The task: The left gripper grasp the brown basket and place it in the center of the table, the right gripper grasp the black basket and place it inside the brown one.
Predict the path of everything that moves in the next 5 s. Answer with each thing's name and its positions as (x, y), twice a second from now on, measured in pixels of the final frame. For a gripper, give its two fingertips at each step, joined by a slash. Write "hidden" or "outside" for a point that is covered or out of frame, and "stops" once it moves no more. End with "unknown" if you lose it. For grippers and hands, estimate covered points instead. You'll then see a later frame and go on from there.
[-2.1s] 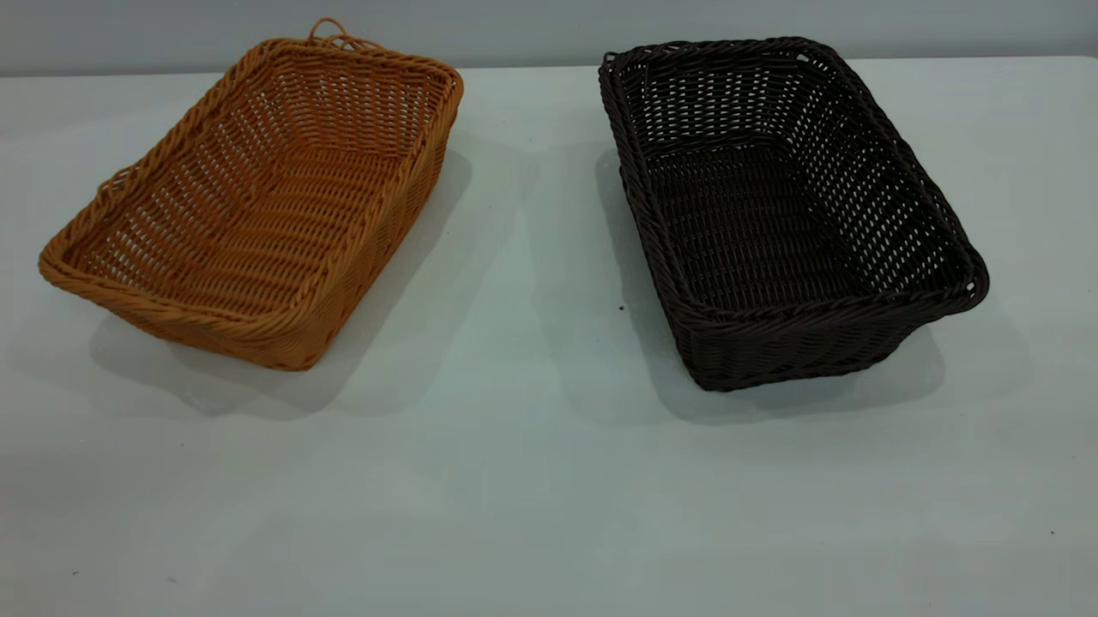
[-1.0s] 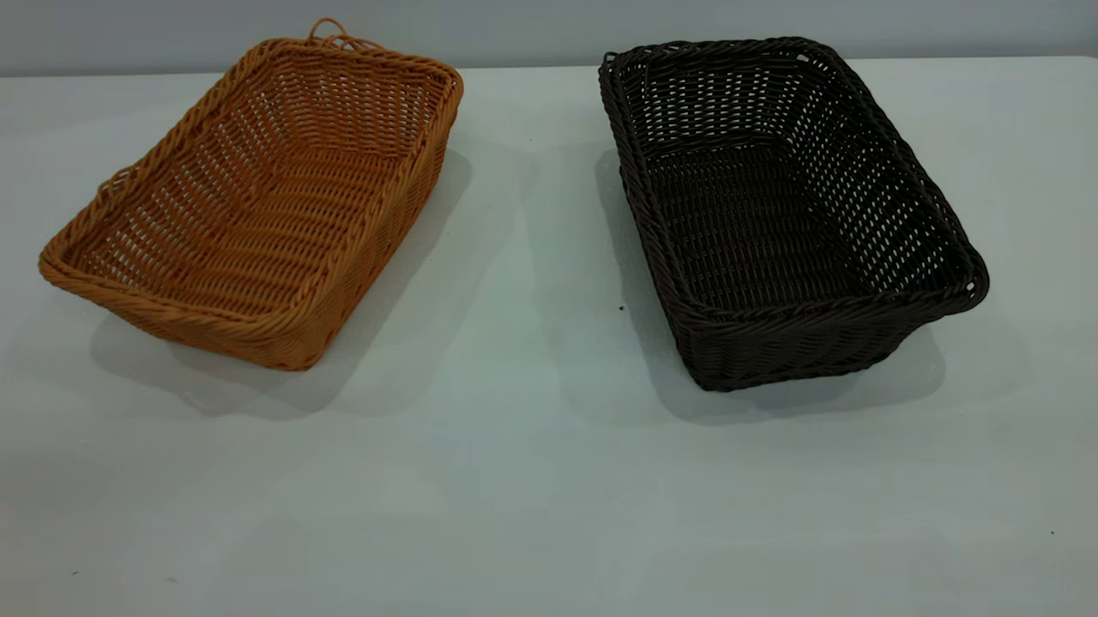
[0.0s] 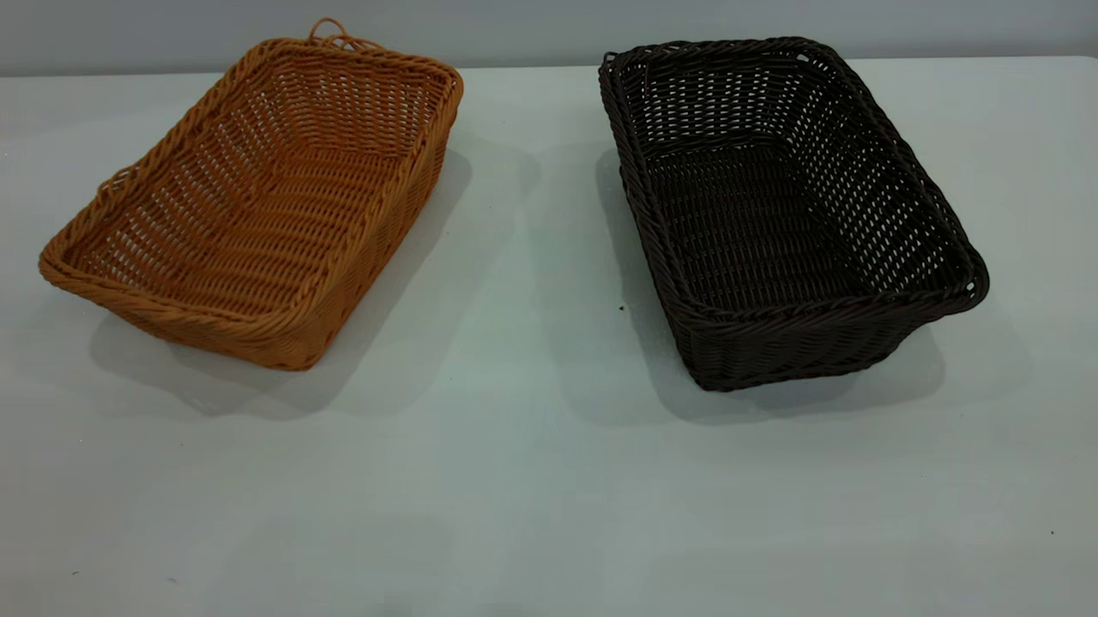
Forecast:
brown wicker basket: (263, 204) (263, 204) (263, 204) (263, 204) (268, 203) (276, 202) (289, 171) (293, 153) (298, 149) (351, 194) (435, 286)
black wicker basket: (782, 211) (782, 211) (782, 211) (782, 211) (782, 211) (782, 211) (782, 211) (782, 211) (791, 198) (855, 117) (943, 14)
robot's left gripper: outside outside outside (84, 73)/(153, 84) (156, 142)/(216, 151) (190, 178)/(213, 182) (203, 150)/(212, 152) (205, 126)/(215, 128) (208, 119)/(217, 121) (285, 109)/(291, 115) (475, 212)/(473, 221)
robot's right gripper: outside outside outside outside outside (1073, 177)/outside (830, 270)/(909, 351) (786, 275)/(843, 344) (869, 315)/(882, 330) (1078, 48)/(1085, 57) outside

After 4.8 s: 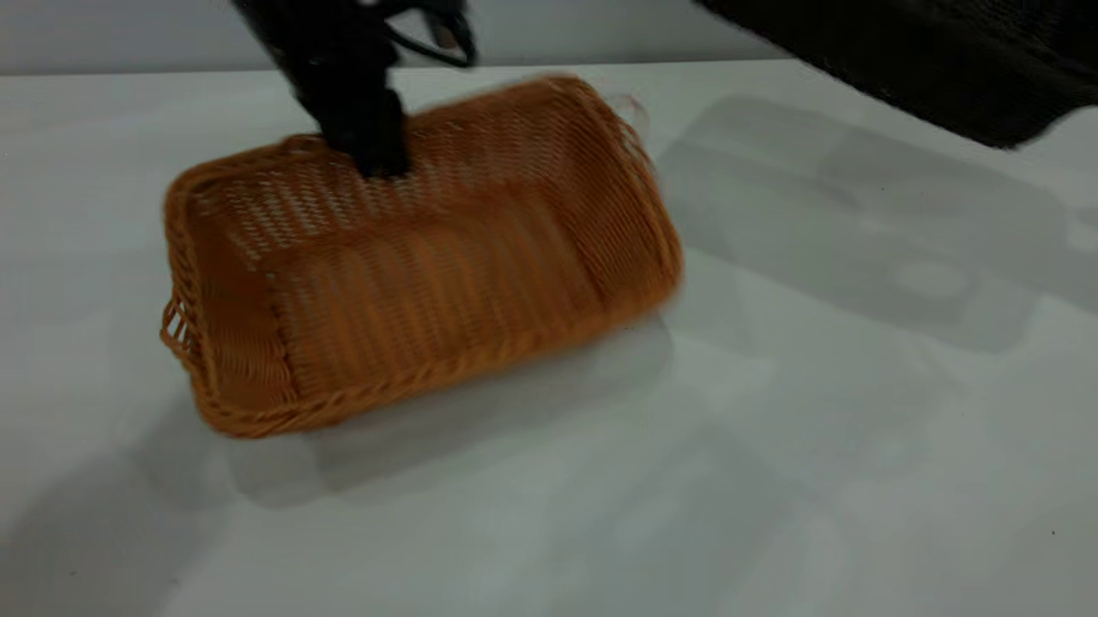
brown wicker basket: (420, 257) (457, 325) (467, 322) (474, 319) (474, 319) (474, 319) (474, 319) (472, 333) stops
black wicker basket: (935, 17) (953, 9) (938, 15) (881, 34) (618, 121) (459, 186) (438, 220) (461, 264) (470, 285) stops
robot's left gripper: (401, 167)/(404, 174) (507, 215)/(505, 224) (518, 190)/(512, 230) (377, 1)/(406, 40) outside outside outside outside outside outside outside
robot's right gripper: outside outside outside outside (828, 85)/(837, 93) (705, 147)/(716, 153) (663, 182)/(675, 188) (693, 264)/(704, 269) (664, 256)/(726, 282) outside outside

